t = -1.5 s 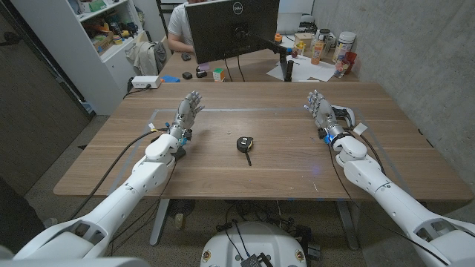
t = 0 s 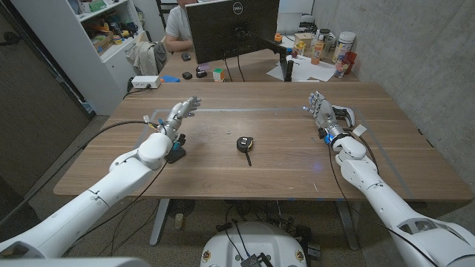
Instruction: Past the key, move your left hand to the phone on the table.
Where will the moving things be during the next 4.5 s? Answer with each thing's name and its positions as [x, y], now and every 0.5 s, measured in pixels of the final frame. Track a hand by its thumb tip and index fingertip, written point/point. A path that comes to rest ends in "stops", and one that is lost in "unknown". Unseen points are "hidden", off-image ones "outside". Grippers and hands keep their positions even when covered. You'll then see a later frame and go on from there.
left robot hand: [194, 114]/[200, 100] [190, 109]/[194, 107] [189, 116]/[187, 114] [180, 119]/[177, 113] [174, 125]/[170, 117] [172, 130]/[169, 120] [170, 137]/[167, 129] stops

